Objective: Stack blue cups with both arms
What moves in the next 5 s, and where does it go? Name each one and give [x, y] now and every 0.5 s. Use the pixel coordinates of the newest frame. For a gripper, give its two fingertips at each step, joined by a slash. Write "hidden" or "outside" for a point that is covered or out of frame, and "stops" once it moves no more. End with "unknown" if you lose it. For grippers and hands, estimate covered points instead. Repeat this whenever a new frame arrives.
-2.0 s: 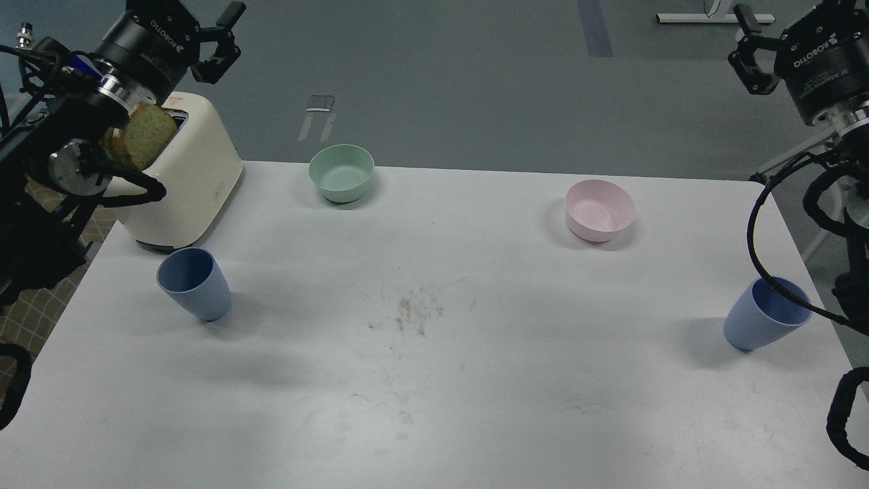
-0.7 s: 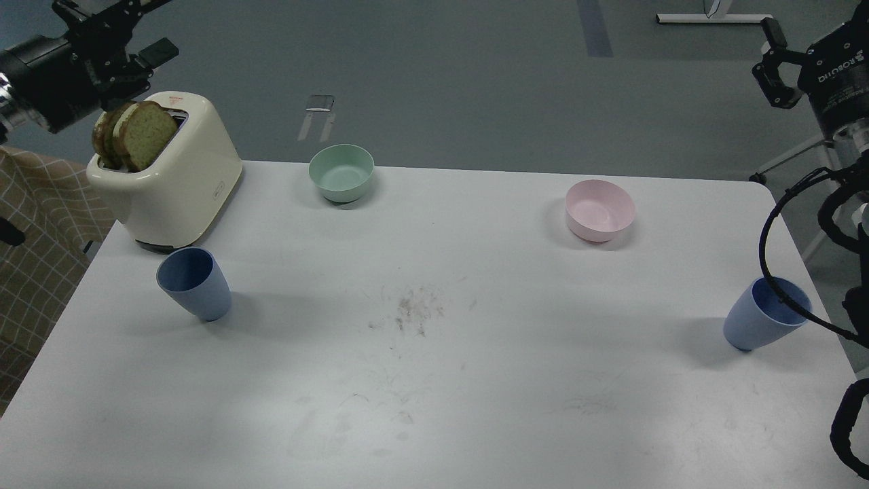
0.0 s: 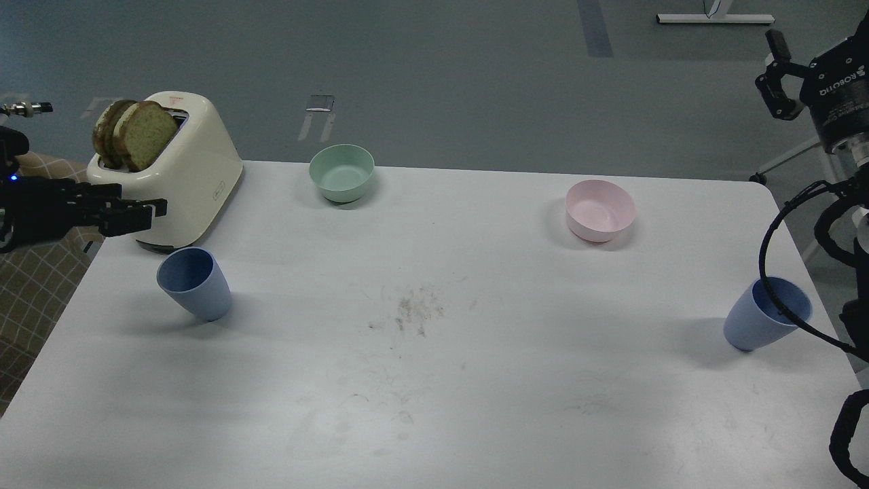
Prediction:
blue cup: [196, 284] [196, 284] [198, 284] [213, 268] [395, 247] [482, 279] [457, 282] [437, 279] stops
robot's left gripper: [165, 205]/[123, 192] [175, 244]/[142, 230] [180, 260]/[180, 260] [190, 253]/[190, 253] [368, 166]/[368, 166] [487, 257]/[487, 257] [455, 260]/[455, 260] [429, 255]/[426, 250] [442, 267]/[414, 232] [404, 31]/[379, 62] outside/[212, 13]
robot's right gripper: outside/[778, 24] outside/[780, 30] outside/[782, 30] outside/[781, 40] outside/[832, 89] outside outside outside outside outside outside

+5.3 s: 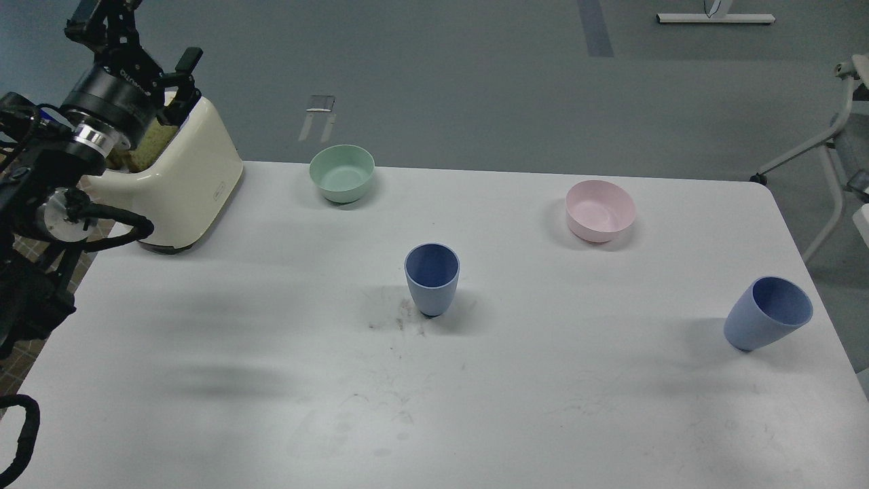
blue cup: [766, 312] [765, 310] [764, 307] [761, 303] [753, 255] [652, 231] [515, 217] [439, 222] [442, 228] [442, 242] [435, 253]
robot's left gripper: outside/[194, 46] outside/[215, 52] outside/[217, 43] outside/[220, 44] outside/[226, 44] outside/[243, 37] outside/[243, 33] stops
robot's right gripper: [858, 173]/outside [781, 299]/[826, 312] [765, 296]/[794, 304] [769, 294]/[785, 298] [786, 276]/[786, 276] [706, 138]/[706, 138] [480, 168]/[480, 168] [458, 204]/[458, 204] [463, 210]/[464, 210] [458, 219]/[464, 217] [444, 230]/[480, 217]

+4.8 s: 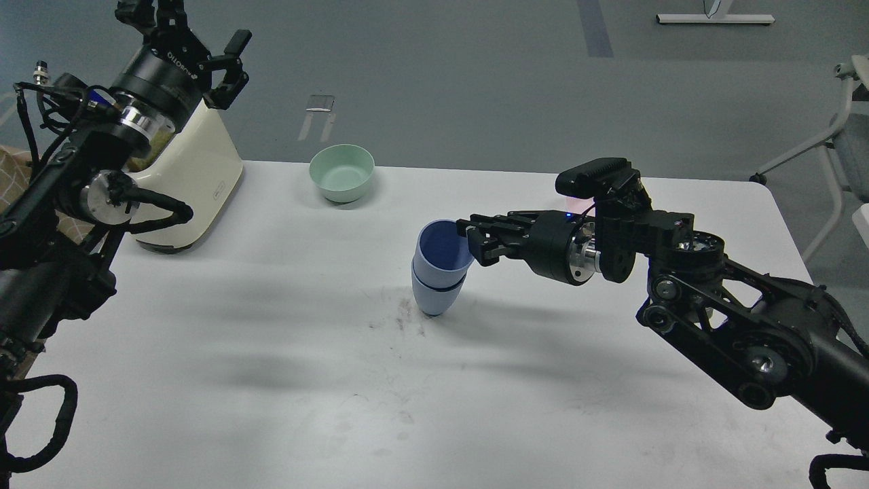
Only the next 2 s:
robot's left gripper: outside/[243, 29] outside/[244, 28] outside/[232, 13] outside outside
robot's right gripper: [452, 227]/[472, 220] [451, 130]/[500, 125] outside outside/[750, 0] outside

